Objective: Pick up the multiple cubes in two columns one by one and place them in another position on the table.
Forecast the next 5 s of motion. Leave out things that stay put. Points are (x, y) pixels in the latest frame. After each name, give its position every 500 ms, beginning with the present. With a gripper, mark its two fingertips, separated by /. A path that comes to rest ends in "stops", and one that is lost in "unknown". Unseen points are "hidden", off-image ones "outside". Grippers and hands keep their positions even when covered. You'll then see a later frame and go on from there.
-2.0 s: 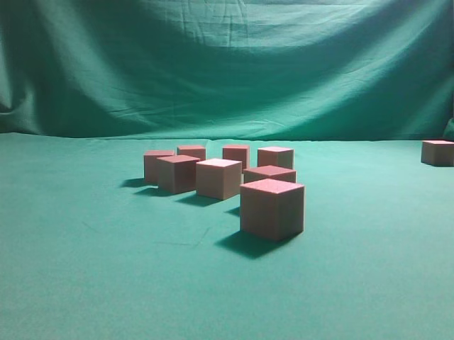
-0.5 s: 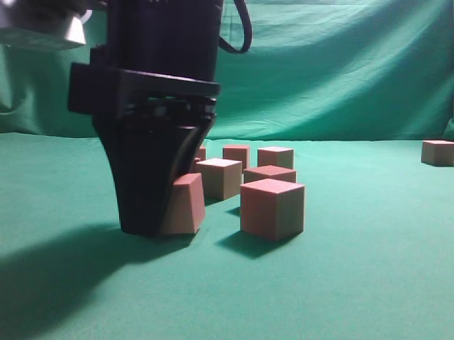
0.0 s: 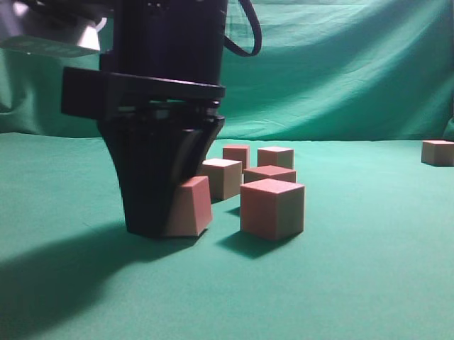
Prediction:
black gripper: (149, 235)/(181, 217) (150, 237)/(183, 219) (125, 254)/(183, 206) outside outside outside outside outside (432, 107)/(453, 107) (413, 149)/(453, 149) (427, 155)/(453, 153)

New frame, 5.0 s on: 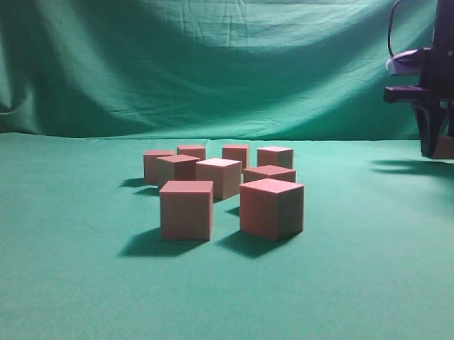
pink cube: (441, 147) (398, 17) hidden (115, 41) (106, 134) (115, 182) (114, 194) (114, 201) (113, 203) stops
black gripper: (428, 155)/(453, 153) (384, 25)/(414, 26) outside (92, 53)/(147, 57) (81, 151)/(134, 147) (93, 204)/(142, 189) (91, 215)/(141, 199) (89, 222)/(142, 205) (73, 218)/(151, 194) (58, 207)/(158, 178) (60, 72)/(123, 72)

